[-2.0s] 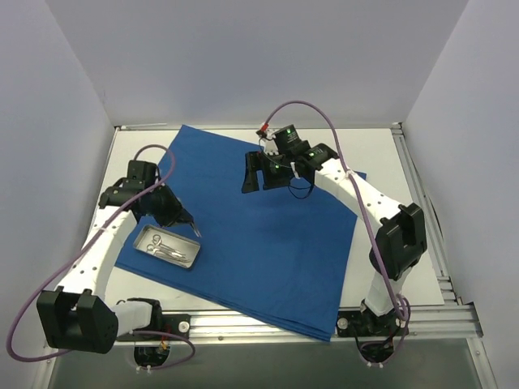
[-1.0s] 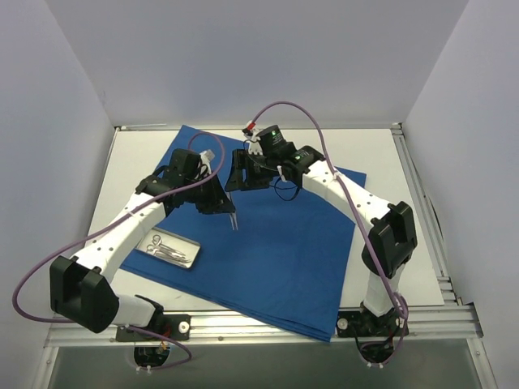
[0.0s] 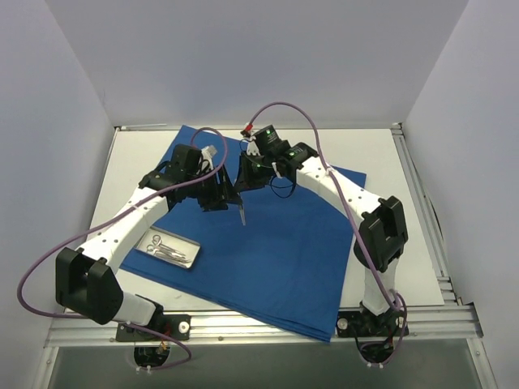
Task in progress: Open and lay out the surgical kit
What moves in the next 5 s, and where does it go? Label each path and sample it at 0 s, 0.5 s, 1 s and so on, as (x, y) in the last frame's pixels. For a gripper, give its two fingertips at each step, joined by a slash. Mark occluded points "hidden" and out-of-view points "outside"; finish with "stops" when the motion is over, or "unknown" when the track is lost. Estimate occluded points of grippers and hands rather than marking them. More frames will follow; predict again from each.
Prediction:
long steel tweezers: (241, 207) (288, 197) (333, 197) (340, 200) stops
robot's left gripper: (227, 206)/(242, 200) (200, 206)/(217, 199) (196, 210)/(212, 203) (193, 211)/(209, 203) (193, 211)/(209, 203) (192, 212)/(208, 204) (175, 224)/(191, 215) (157, 252)/(168, 243) (160, 254)/(167, 247) (162, 257)/(169, 250) (164, 252)/(166, 251)
robot's right gripper: (235, 189)/(235, 189) (287, 183)/(287, 183) (335, 186)/(335, 186) (343, 191)/(343, 191) (343, 191)/(344, 192) (343, 191)/(347, 192) (325, 172)/(333, 173) (296, 171)/(305, 170) (294, 178)/(303, 177) stops

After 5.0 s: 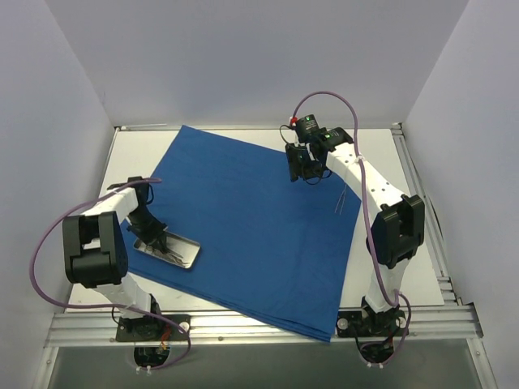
curved-tip steel tweezers: (169, 251) (191, 236) (212, 220) (230, 207) (232, 206) (233, 206) (237, 204) (244, 201) (297, 192) (322, 193) (328, 192)
robot's left gripper: (164, 252)/(165, 250) (161, 234)/(162, 233) (217, 203)/(218, 202) (230, 197)/(231, 197) (230, 196)/(231, 195) (232, 196)/(233, 195) (233, 195)/(234, 195) (218, 193)/(231, 186) (203, 198)/(217, 191) stops
robot's right gripper: (293, 179)/(301, 178) (289, 179)/(298, 178) (246, 171)/(256, 170) (227, 178)/(235, 177) (224, 184)/(231, 184) (221, 185)/(226, 184) (222, 187)/(222, 187) (236, 184)/(236, 184) (301, 177)/(302, 177) (325, 185)/(325, 186) (329, 184)/(330, 184)

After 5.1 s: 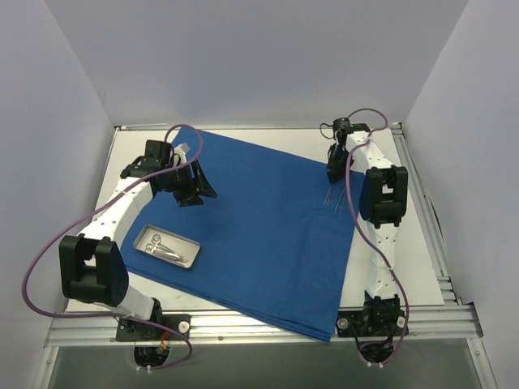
robot's left gripper: (203, 202)/(217, 195) (204, 202)/(217, 194) (204, 202)/(217, 194) (204, 202)/(217, 194) (204, 202)/(217, 194) (178, 212)/(193, 202) (158, 237)/(170, 228) (166, 256)/(174, 248) (173, 260)/(181, 252) (178, 267)/(185, 261) (181, 259)/(183, 257)
robot's right gripper: (331, 183)/(331, 183) (334, 176)/(334, 177) (333, 179)/(334, 179) (333, 183)/(333, 184) (331, 183)/(335, 184) (330, 178)/(336, 179) (285, 168)/(291, 168) (286, 179)/(292, 179) stops

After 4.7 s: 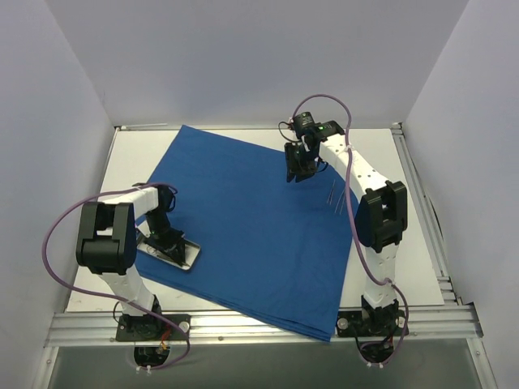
short steel tweezers: hidden hidden hidden hidden (169, 249) (169, 249) (169, 248) (170, 242) (179, 215) (212, 183) (223, 181)
robot's left gripper: (181, 265)/(183, 263) (181, 254)/(182, 253) (177, 251)/(179, 249) (175, 254)/(175, 253) (174, 255)/(178, 250) (174, 257)/(179, 249) (174, 257)/(179, 251) (175, 248)/(175, 248) (181, 227)/(181, 227) (224, 197)/(224, 197) (233, 192)/(233, 192)
robot's right gripper: (288, 181)/(294, 181) (288, 180)/(294, 180) (287, 180)/(293, 180) (284, 182)/(290, 181) (283, 182)/(289, 182) (282, 182)/(288, 182) (282, 183)/(288, 182) (283, 183)/(288, 183) (271, 174)/(278, 174) (235, 163)/(242, 165) (224, 167)/(231, 169)

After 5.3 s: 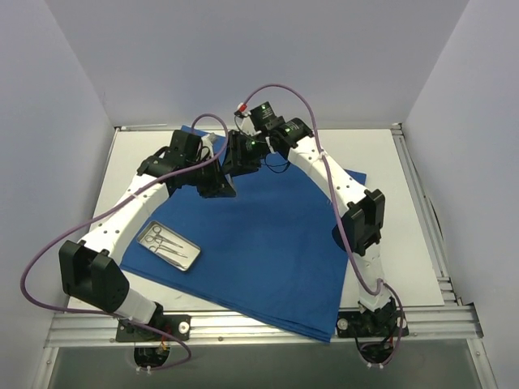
short steel tweezers: (230, 180) (249, 178) (275, 176) (303, 182) (321, 187) stops
robot's left gripper: (235, 193)/(235, 193) (228, 195)/(241, 191) (200, 199)/(215, 192) (196, 200)/(211, 192) (197, 199)/(212, 192) (197, 200)/(211, 192) (198, 200)/(212, 191) (197, 199)/(211, 190) (197, 198)/(211, 189) (190, 202)/(205, 193) (170, 231)/(182, 221)
robot's right gripper: (220, 173)/(227, 174) (226, 176)/(227, 176) (283, 169)/(284, 169) (311, 182)/(312, 182) (322, 186)/(322, 186) (323, 189)/(323, 189) (323, 189)/(324, 189) (323, 188)/(325, 189) (322, 186)/(325, 187) (321, 181)/(328, 183) (302, 145)/(328, 149)

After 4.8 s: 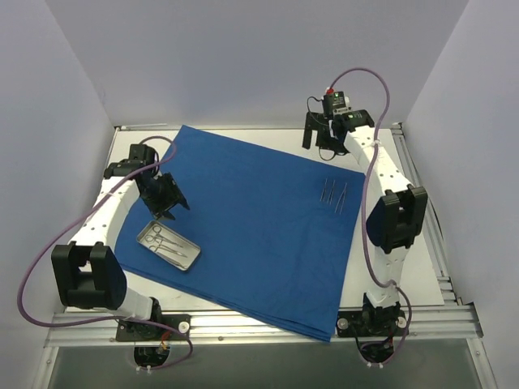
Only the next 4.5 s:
steel surgical scissors: (164, 237) (164, 237) hidden hidden hidden hidden hidden hidden hidden (178, 222)
steel ring-handled forceps: (165, 249) (165, 249) (165, 249) (165, 249) (165, 250) (166, 248) (166, 248) (166, 247) (165, 241) (165, 238)
robot's left gripper: (174, 219)/(189, 208) (170, 244)/(179, 237) (175, 258)/(181, 252) (175, 264)/(183, 258) (178, 266)/(184, 261) (182, 255)/(182, 255) (178, 253)/(184, 248) (182, 259)/(187, 254) (184, 253)/(184, 253) (193, 232)/(193, 232)
robot's right gripper: (308, 147)/(334, 151) (282, 160)/(306, 162) (276, 163)/(298, 165) (277, 163)/(298, 165) (277, 163)/(298, 165) (277, 163)/(298, 165) (277, 163)/(298, 166) (277, 164)/(298, 166) (275, 164)/(296, 167) (265, 168)/(285, 170)

